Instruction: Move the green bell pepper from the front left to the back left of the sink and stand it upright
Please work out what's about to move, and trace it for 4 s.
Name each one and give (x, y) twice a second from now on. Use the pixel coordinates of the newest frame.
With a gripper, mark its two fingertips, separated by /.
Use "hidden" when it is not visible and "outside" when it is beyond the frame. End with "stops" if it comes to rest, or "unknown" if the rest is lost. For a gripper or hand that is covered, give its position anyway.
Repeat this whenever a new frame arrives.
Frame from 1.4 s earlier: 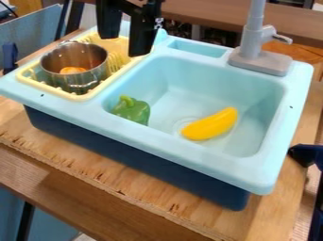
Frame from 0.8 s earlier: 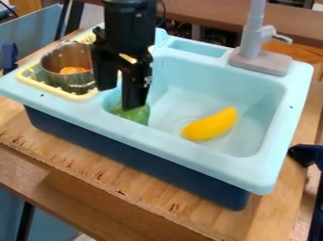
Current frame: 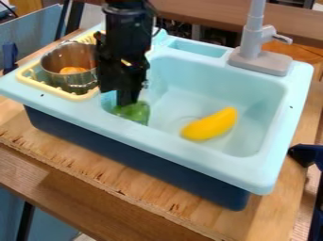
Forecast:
green bell pepper: (131, 116) (130, 114) (137, 91) (155, 85) (166, 83) (164, 85) (161, 85) (161, 87) (159, 89)
black robot gripper: (108, 91)/(126, 105) (111, 96)/(121, 101) (118, 72)/(126, 74) (138, 65)/(145, 68) (151, 62)/(158, 64) (149, 49)/(160, 52) (135, 23)/(158, 32) (106, 24)/(134, 40) (96, 33)/(124, 47)

